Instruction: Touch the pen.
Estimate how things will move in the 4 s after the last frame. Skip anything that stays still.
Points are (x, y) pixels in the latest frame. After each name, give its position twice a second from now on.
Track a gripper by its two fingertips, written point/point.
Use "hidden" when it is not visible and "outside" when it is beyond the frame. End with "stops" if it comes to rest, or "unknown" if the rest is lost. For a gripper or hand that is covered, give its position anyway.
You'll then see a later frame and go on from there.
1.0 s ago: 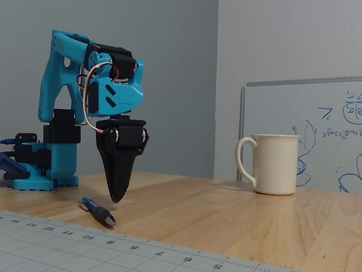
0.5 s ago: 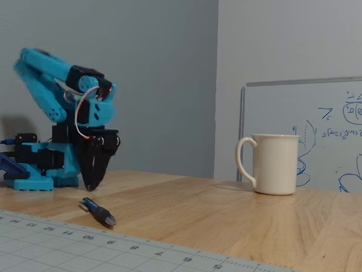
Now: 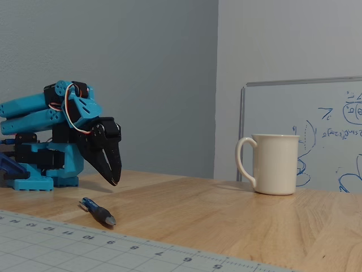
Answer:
black robot gripper: (114, 185)/(117, 183) (114, 185)/(117, 183) (117, 182)/(119, 180) (126, 163)/(128, 160) (132, 143)/(135, 141) (127, 182)/(128, 182) (120, 191)/(122, 191) (113, 200)/(115, 201) (108, 207)/(109, 209)

